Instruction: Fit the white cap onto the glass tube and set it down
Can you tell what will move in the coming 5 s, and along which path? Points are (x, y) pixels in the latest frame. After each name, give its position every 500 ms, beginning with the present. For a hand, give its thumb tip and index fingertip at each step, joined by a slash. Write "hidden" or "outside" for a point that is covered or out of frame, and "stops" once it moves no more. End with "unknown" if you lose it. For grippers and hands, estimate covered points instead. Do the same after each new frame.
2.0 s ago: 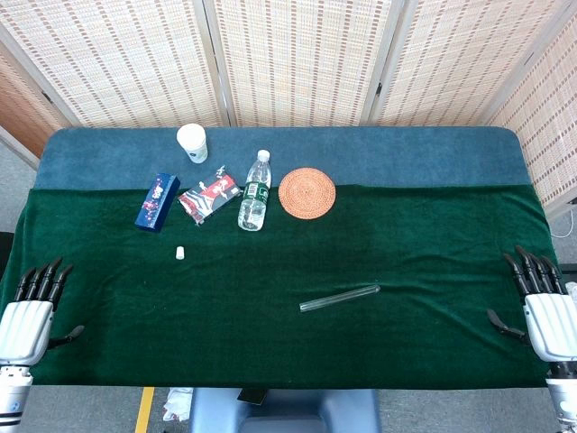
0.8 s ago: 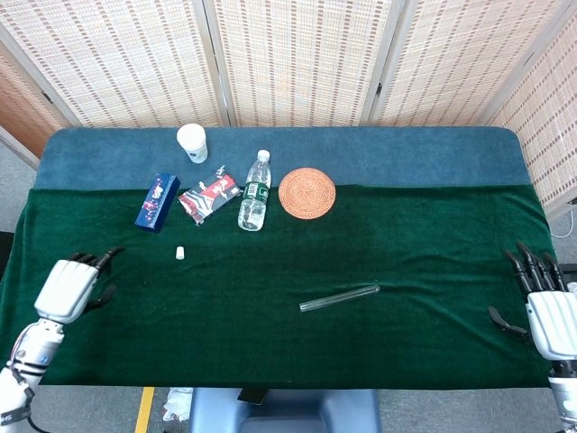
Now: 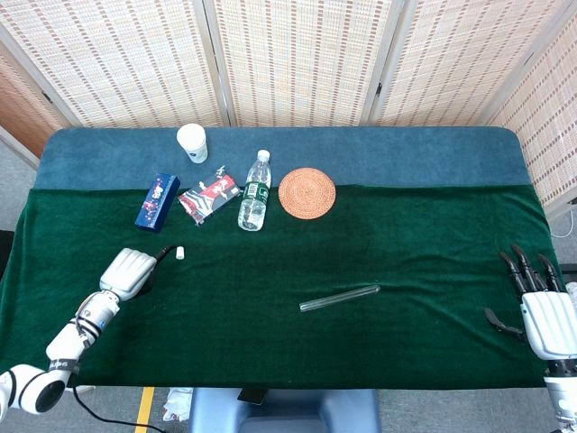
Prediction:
white cap: (180, 253) (180, 253) (180, 253) (178, 258) (174, 267) (170, 274) (170, 275) (169, 276) (168, 280) (165, 283) (164, 283)
left robot hand: (151, 279)/(176, 246) (168, 268)/(186, 240) (172, 262)/(184, 244) (171, 265)/(180, 251) (166, 276)/(175, 262) (162, 285)/(171, 273) (159, 284)/(172, 261) (162, 284)/(172, 268) (160, 287)/(168, 273) (155, 290)/(163, 278) (150, 296)/(163, 269)
right robot hand: (486, 309)/(501, 253) (490, 310)/(506, 253) (492, 311)/(509, 254) (493, 309)/(512, 254) (492, 310)/(510, 254) (495, 312)/(513, 256) (497, 314)/(516, 258) stops

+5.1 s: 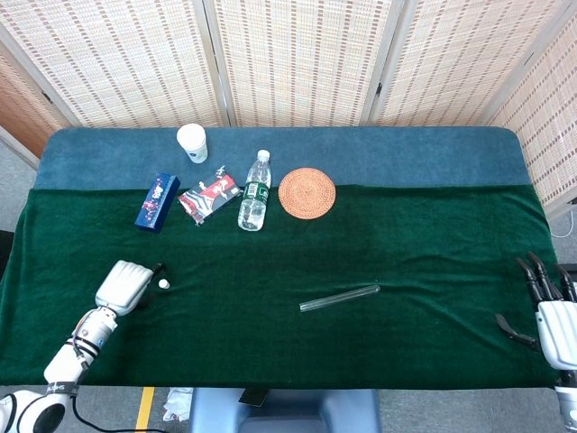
left robot hand: (149, 297)/(163, 266) (159, 295)/(167, 272) (162, 291)/(168, 275) (162, 290)/(168, 276) (162, 290)/(168, 276) (163, 287)/(168, 274) (160, 288)/(164, 275) (158, 290)/(162, 278) stops
right robot hand: (497, 315)/(518, 260) (498, 315)/(519, 260) (499, 315)/(519, 260) (499, 315)/(520, 260) (499, 315)/(520, 260) (486, 313)/(502, 258) (411, 314)/(404, 272) (362, 311)/(351, 282) (342, 309)/(330, 282) (336, 305)/(326, 283) (333, 301)/(326, 285)

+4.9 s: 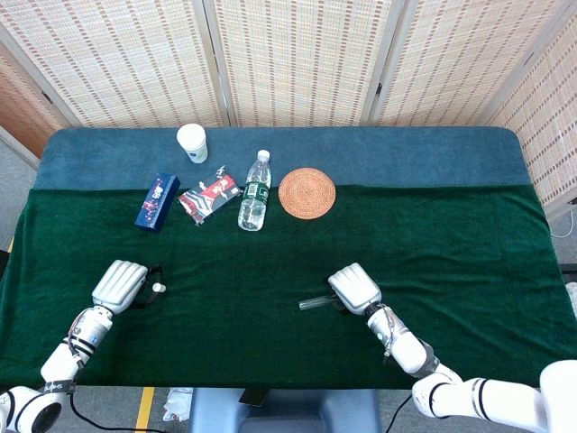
white cap: (159, 288) (163, 283) (181, 274) (200, 264) (217, 271) (229, 275) (234, 276) (235, 276) (235, 278) (241, 276) (252, 289)
glass tube: (339, 296) (335, 293) (321, 285) (301, 274) (287, 268) (279, 268) (275, 268) (274, 268) (273, 269) (279, 269) (288, 278)
left robot hand: (156, 293)/(160, 281) (159, 289)/(163, 277) (177, 281)/(180, 268) (195, 272)/(197, 258) (212, 278)/(214, 264) (224, 283)/(226, 268) (228, 283)/(230, 268) (230, 284)/(232, 269) (231, 285)/(234, 270) (215, 288)/(219, 231) (172, 287)/(172, 229)
right robot hand: (334, 302)/(326, 286) (329, 298)/(324, 282) (316, 292)/(313, 278) (294, 283)/(293, 268) (277, 275)/(277, 262) (270, 275)/(270, 262) (265, 276)/(265, 262) (262, 276)/(262, 263) (260, 279)/(259, 265) (270, 277)/(270, 263) (285, 285)/(283, 270)

